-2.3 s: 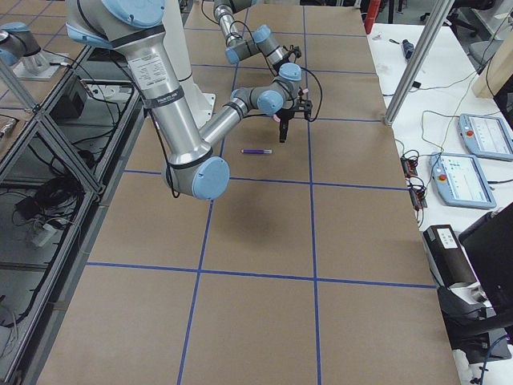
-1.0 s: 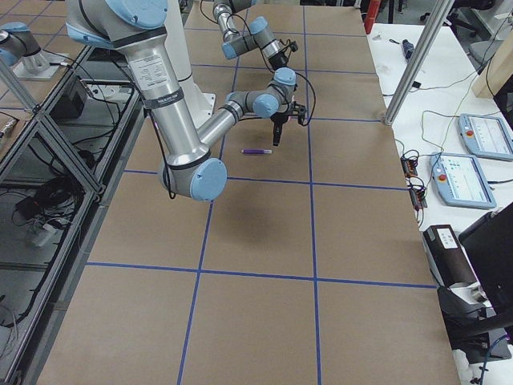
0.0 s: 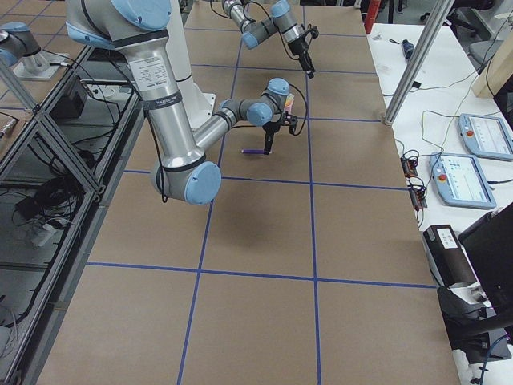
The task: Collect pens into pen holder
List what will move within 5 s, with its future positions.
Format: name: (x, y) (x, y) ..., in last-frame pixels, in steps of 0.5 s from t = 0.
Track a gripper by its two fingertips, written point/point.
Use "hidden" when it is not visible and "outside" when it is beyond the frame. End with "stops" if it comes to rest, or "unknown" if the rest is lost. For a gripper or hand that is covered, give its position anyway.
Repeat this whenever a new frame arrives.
purple pen: (256, 152) (256, 152) (256, 152) (256, 152) (256, 152) (265, 141) (275, 130) (285, 119) (299, 100) (302, 91) (297, 90)
robot's left gripper: (314, 74)/(313, 79) (323, 64)/(321, 70) (325, 60)/(323, 66) (325, 59)/(323, 65) (325, 59)/(323, 65) (325, 60)/(323, 66) (326, 59)/(324, 65) (327, 50)/(325, 56) (325, 36)/(322, 42) (322, 30)/(320, 36) (321, 30)/(318, 36)
robot's right gripper: (268, 141)/(266, 154) (264, 144)/(263, 156) (262, 148)/(261, 157) (261, 149)/(260, 158) (261, 151)/(260, 157) (262, 151)/(261, 154) (268, 140)/(268, 143) (288, 120)/(288, 122) (307, 96)/(307, 99) (304, 83)/(305, 85) (293, 81)/(294, 83)

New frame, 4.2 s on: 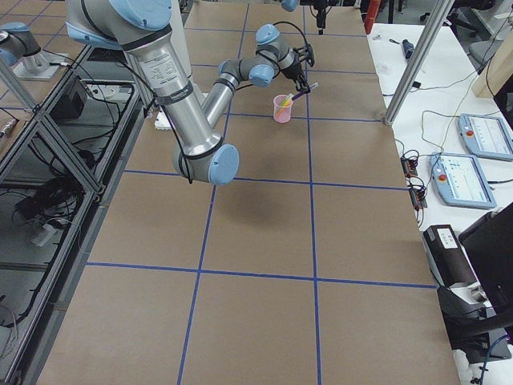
purple pen: (305, 91) (300, 91) (295, 90) (290, 89) (289, 91) (288, 93) (287, 96) (286, 102) hidden hidden hidden
robot's left gripper: (323, 32)/(321, 37) (321, 30)/(319, 36) (321, 30)/(318, 36) (320, 31)/(318, 37) (320, 31)/(318, 37) (320, 31)/(318, 37) (320, 32)/(318, 38) (321, 31)/(318, 37) (323, 24)/(321, 31) (322, 10)/(320, 18) outside/(318, 3)
robot's right gripper: (308, 90)/(309, 93) (298, 79)/(299, 82) (293, 84)/(294, 86) (293, 87)/(294, 89) (293, 90)/(294, 92) (291, 92)/(292, 94) (290, 91)/(291, 95) (287, 83)/(290, 95) (293, 78)/(297, 92) (305, 101)/(311, 115) (312, 148)/(322, 165)

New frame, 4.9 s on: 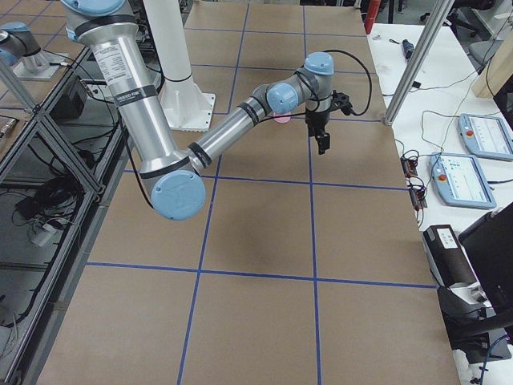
robot's left gripper: outside/(319, 6) outside outside outside/(297, 1) outside stops
robot's right gripper: (312, 137)/(321, 153) (309, 184)/(318, 206) (302, 221)/(309, 248) (295, 239)/(301, 267) (294, 236)/(295, 265) (297, 232)/(298, 261) (295, 234)/(295, 263) (280, 234)/(280, 263) (276, 233)/(276, 262) (278, 236)/(278, 265) (279, 238)/(279, 267)

